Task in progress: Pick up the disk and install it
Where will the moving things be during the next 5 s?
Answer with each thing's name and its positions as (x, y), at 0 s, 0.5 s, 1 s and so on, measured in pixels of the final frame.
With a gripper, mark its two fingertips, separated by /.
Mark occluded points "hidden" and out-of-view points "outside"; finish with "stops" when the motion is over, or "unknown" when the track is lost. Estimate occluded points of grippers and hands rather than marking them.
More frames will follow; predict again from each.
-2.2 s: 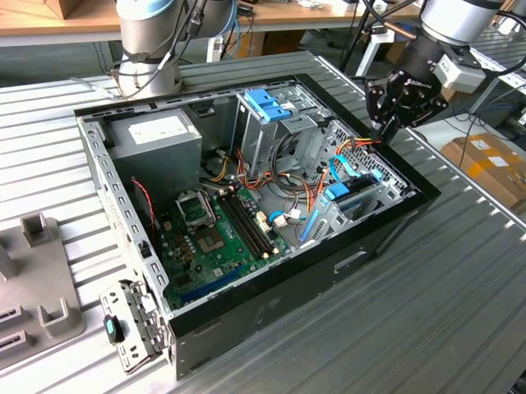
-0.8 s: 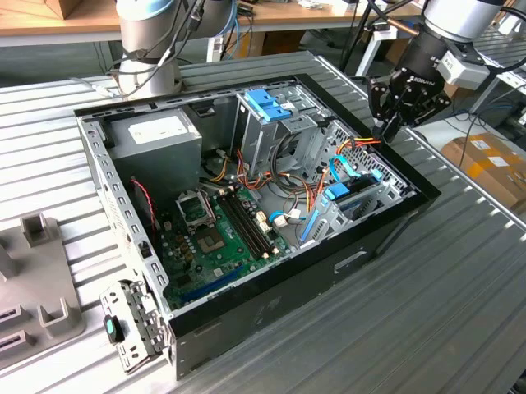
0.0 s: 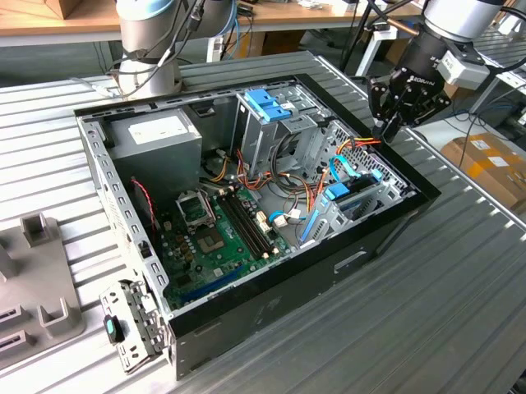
gripper: (376, 135)/(388, 136) (379, 135)/(385, 136) (379, 135)/(385, 136) (380, 135)/(384, 136) (381, 133)/(385, 134) (382, 132)/(386, 132) (382, 132)/(386, 132) (380, 132)/(384, 133) (377, 134)/(380, 134) (372, 136)/(375, 136) (370, 136)/(373, 137)

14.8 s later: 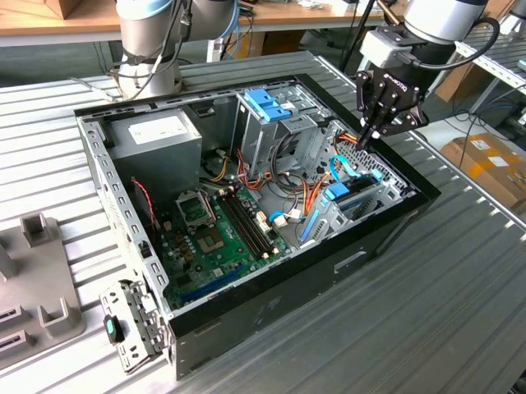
black SATA power connector: (359, 147) (359, 147) (361, 150) (365, 154) (366, 156) (367, 157) (366, 159) (366, 162) (365, 165) stops
gripper: (365, 141)/(368, 143) (365, 141)/(367, 143) (367, 143)/(369, 146) (371, 148)/(374, 150) (373, 151)/(375, 154) (373, 151)/(375, 154) (373, 153)/(376, 156) (374, 156)/(377, 159) (372, 159)/(375, 162) stops

